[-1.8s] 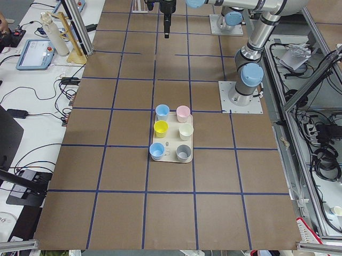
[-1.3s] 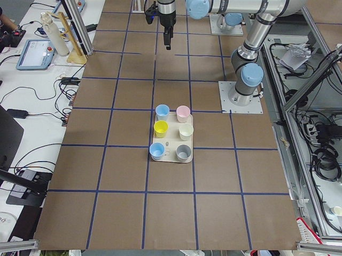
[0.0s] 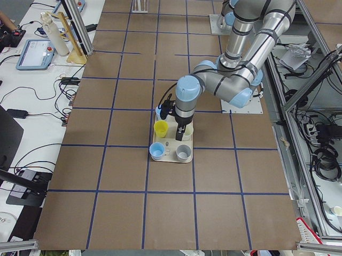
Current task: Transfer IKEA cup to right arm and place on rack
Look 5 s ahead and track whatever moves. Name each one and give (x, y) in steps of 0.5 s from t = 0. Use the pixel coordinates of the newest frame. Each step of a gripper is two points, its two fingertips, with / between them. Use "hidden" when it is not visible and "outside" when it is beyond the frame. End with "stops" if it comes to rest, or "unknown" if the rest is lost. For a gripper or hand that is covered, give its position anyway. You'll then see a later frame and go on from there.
robot's left gripper: (180, 140)/(184, 124) (184, 162)/(187, 145) (183, 171)/(186, 155) (183, 168)/(185, 156) (182, 163)/(183, 159) (182, 159)/(183, 159) (182, 156)/(182, 156) (178, 132)/(178, 131) (168, 73)/(168, 73) (169, 29)/(169, 29) (174, 6)/(174, 5)

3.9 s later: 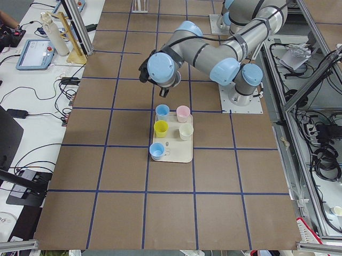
robot's left gripper: (170, 86)/(170, 85) (167, 36)/(167, 35) (173, 10)/(173, 9) outside outside outside outside stops

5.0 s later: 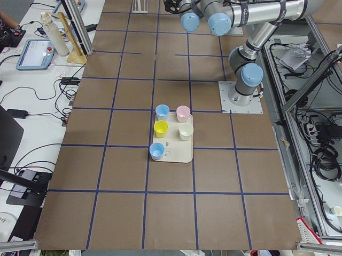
robot's left gripper: outside outside outside outside (178, 14)/outside (175, 35)/(177, 19) (170, 44)/(171, 31) (170, 32)/(173, 22) (168, 39)/(168, 28) (167, 43)/(167, 33) (168, 45)/(168, 35)

